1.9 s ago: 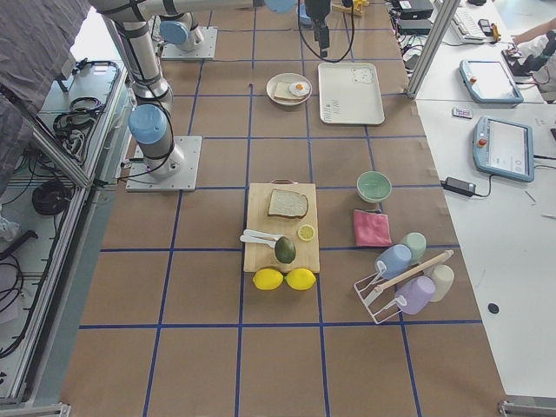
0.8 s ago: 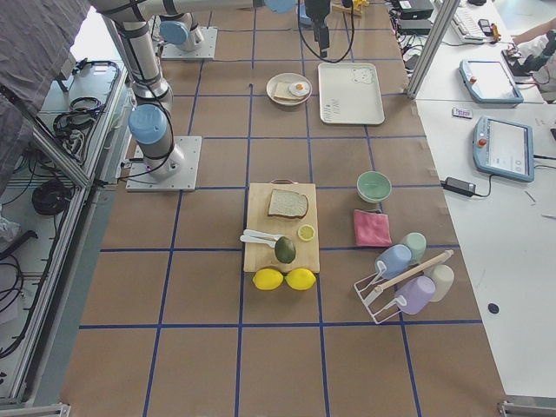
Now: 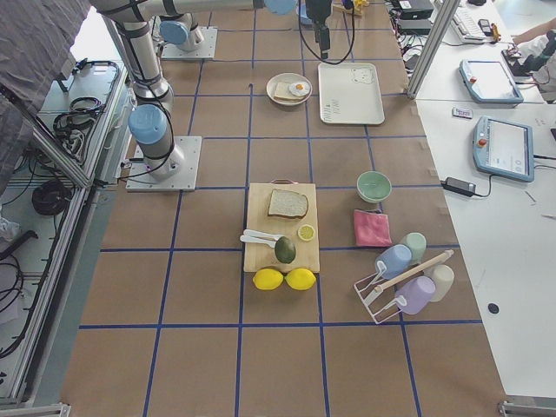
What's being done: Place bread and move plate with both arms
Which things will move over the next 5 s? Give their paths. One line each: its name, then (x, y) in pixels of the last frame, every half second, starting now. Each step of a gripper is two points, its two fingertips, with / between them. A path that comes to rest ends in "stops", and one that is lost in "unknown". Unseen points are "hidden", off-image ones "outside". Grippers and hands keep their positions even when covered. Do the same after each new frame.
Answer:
robot's right gripper: (319, 44)/(325, 59) (321, 50)/(326, 66) (321, 51)/(325, 67) (320, 52)/(325, 68) (320, 79)/(322, 97) (312, 144)/(310, 162) (303, 174)/(301, 192) (297, 183)/(296, 201) (288, 188)/(286, 206) (287, 191)/(284, 206) (286, 194)/(284, 206)

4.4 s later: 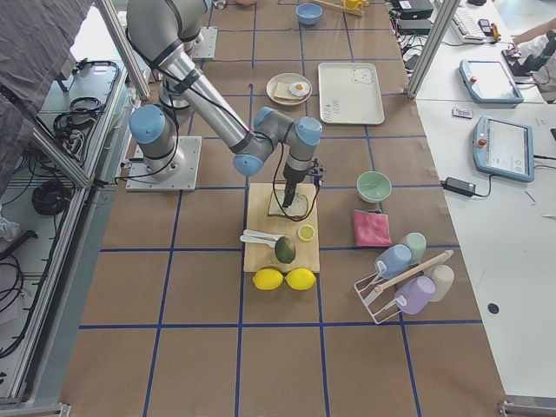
bread slice with brown crust: (288, 204) (288, 203) (289, 202) (291, 194) (300, 163) (303, 118) (300, 91) (292, 83) stops
robot's right gripper: (287, 190)/(284, 206) (286, 194)/(284, 206) (286, 200)/(285, 203) (289, 193)/(288, 195) (299, 161)/(298, 163) (307, 109)/(306, 111) (297, 84)/(296, 86) (288, 78)/(287, 80) (285, 82)/(284, 83) stops

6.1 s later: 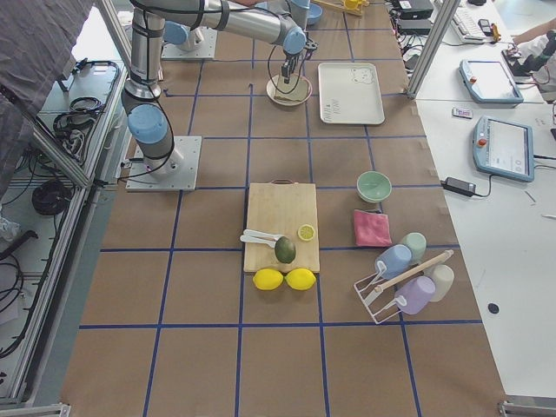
bread slice with brown crust: (292, 88) (292, 88) (292, 88) (292, 88) (292, 88) (292, 88) (291, 87) (297, 85) (313, 78) (329, 71) (347, 78)
round cream plate: (288, 89) (288, 89) (288, 89) (288, 89) (288, 89) (288, 89) (288, 88) (294, 85) (311, 78) (328, 71) (346, 77)
pale bread slice: (288, 91) (288, 91) (288, 91) (288, 91) (288, 91) (288, 91) (287, 91) (293, 88) (310, 81) (327, 75) (345, 81)
robot's left gripper: outside outside outside outside/(294, 2) (287, 29)/(292, 38) (281, 58)/(286, 66) (280, 70)/(284, 76) (282, 74)/(282, 75) (293, 66)/(293, 66) (317, 57)/(318, 58) (337, 64)/(337, 64)
robot's right gripper: (289, 78)/(286, 83) (295, 72)/(290, 79) (308, 59)/(302, 72) (317, 61)/(315, 76) (315, 56)/(318, 72) stops

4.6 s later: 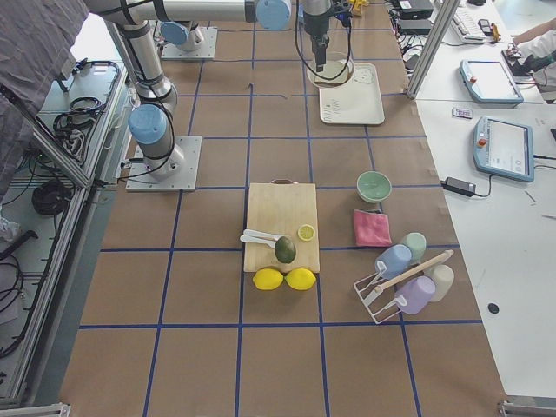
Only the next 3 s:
bread slice with brown crust: (331, 70) (350, 80) (351, 83) stops
round cream plate: (330, 70) (349, 78) (350, 82) stops
pale bread slice: (329, 74) (348, 82) (350, 86) stops
robot's left gripper: (321, 58)/(321, 58) (338, 65)/(338, 65) (336, 71)/(337, 71) (329, 62)/(335, 66) (316, 33)/(325, 40) (293, 2)/(301, 10) outside

